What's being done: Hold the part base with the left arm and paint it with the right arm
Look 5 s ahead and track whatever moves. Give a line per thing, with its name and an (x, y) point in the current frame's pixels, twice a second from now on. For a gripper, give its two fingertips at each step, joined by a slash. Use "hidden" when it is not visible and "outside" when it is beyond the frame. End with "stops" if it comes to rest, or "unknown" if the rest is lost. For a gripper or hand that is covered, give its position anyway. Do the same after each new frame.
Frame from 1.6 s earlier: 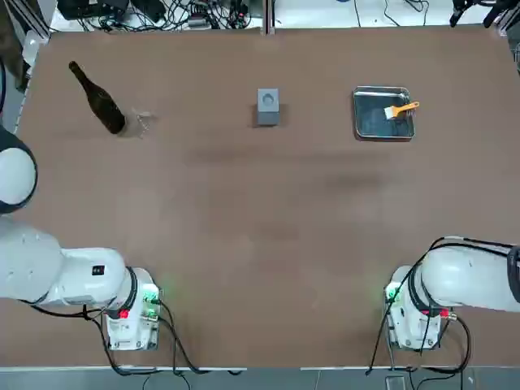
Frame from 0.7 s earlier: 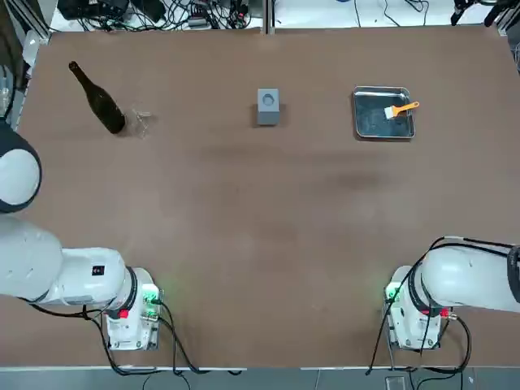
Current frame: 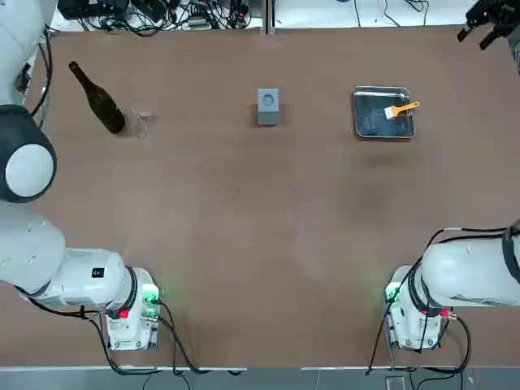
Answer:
left gripper: outside outside (232, 80)/(234, 77) (242, 90)/(245, 87) (250, 96)/(253, 92) (255, 99)/(258, 96) (258, 106)/(261, 102) stops
right gripper: (459, 41)/(482, 49) (446, 58)/(460, 69) (432, 75)/(437, 90) (424, 83)/(427, 98) (421, 88)/(423, 103) (418, 93)/(419, 108) (415, 93)/(418, 107) (412, 98)/(415, 106) stops

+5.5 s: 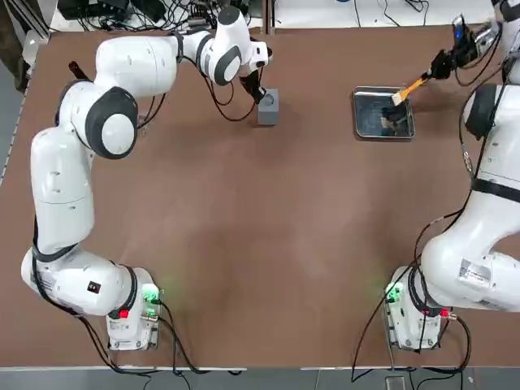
orange-handled paintbrush: (409, 90) (410, 82) (411, 77) (407, 85) (398, 93) (386, 100) (373, 102) (366, 94) (377, 98) (391, 99) (400, 98)
right gripper: (422, 77)/(424, 80) (419, 67)/(422, 70) (416, 60)/(419, 62) (407, 70)/(411, 70) (397, 80)/(402, 80) (385, 88)/(389, 88) (372, 89)/(376, 89) (367, 79)/(371, 80) (380, 84)/(384, 85) (394, 86)/(398, 87) (404, 84)/(408, 86)

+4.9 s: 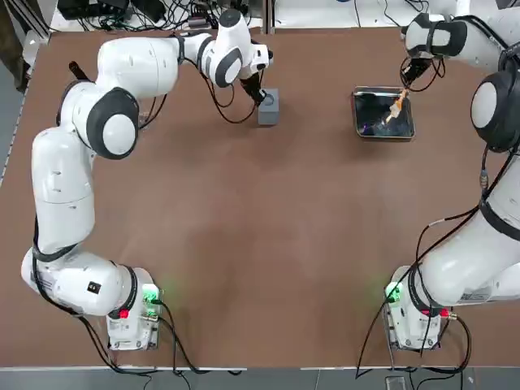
orange-handled paintbrush: (401, 101) (400, 85) (390, 69) (352, 59) (329, 56) (318, 53) (309, 62) (300, 78) (297, 87) (292, 89) (291, 98)
right gripper: (405, 88)/(408, 89) (403, 70)/(406, 71) (394, 52)/(397, 54) (358, 43)/(361, 46) (337, 43)/(339, 47) (329, 44)/(331, 48) (320, 56)/(321, 60) (311, 71)/(312, 76) (308, 81)/(309, 86) (303, 84)/(304, 89) (302, 93)/(303, 98)

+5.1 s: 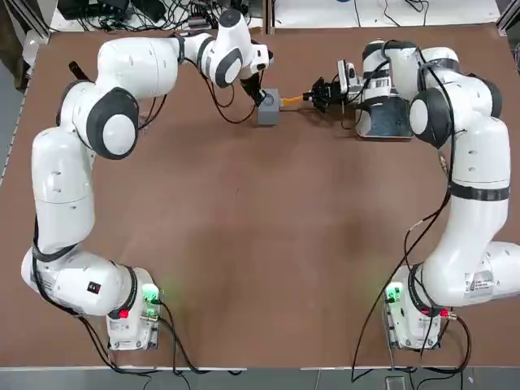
orange-handled paintbrush: (291, 100) (291, 109) (291, 113) (295, 111) (293, 111) (293, 102) (292, 91) (301, 77) (325, 63) (363, 65) (391, 76)
right gripper: (302, 95)/(303, 100) (301, 104)/(302, 109) (302, 108)/(303, 113) (307, 106)/(308, 110) (305, 105)/(305, 110) (304, 95)/(305, 100) (304, 85)/(305, 89) (313, 70)/(314, 75) (337, 54)/(339, 58) (375, 51)/(378, 55) (405, 60)/(407, 64)

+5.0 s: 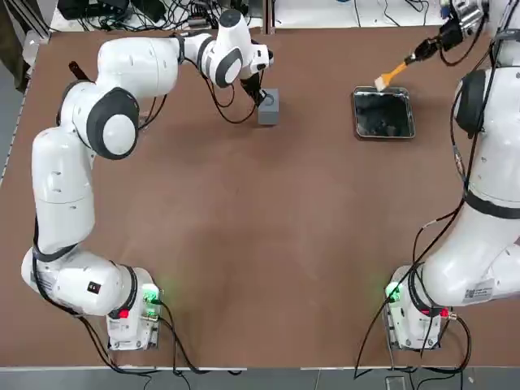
orange-handled paintbrush: (391, 76) (394, 89) (398, 102) (400, 106) (399, 110) (403, 110) stops
left gripper: (258, 106)/(260, 102) (253, 93)/(255, 89) (248, 79)/(250, 76) (208, 53)/(210, 50) (178, 38)/(180, 36) (144, 25)/(146, 23) outside outside outside outside outside
right gripper: (405, 60)/(407, 64) (408, 76)/(410, 80) (411, 91)/(413, 95) (412, 95)/(414, 99) (411, 101)/(413, 105) (415, 102)/(417, 106) (422, 95)/(427, 101) (428, 87)/(436, 95) (435, 79)/(446, 89) (442, 43)/(463, 49) (441, 25)/(468, 28)

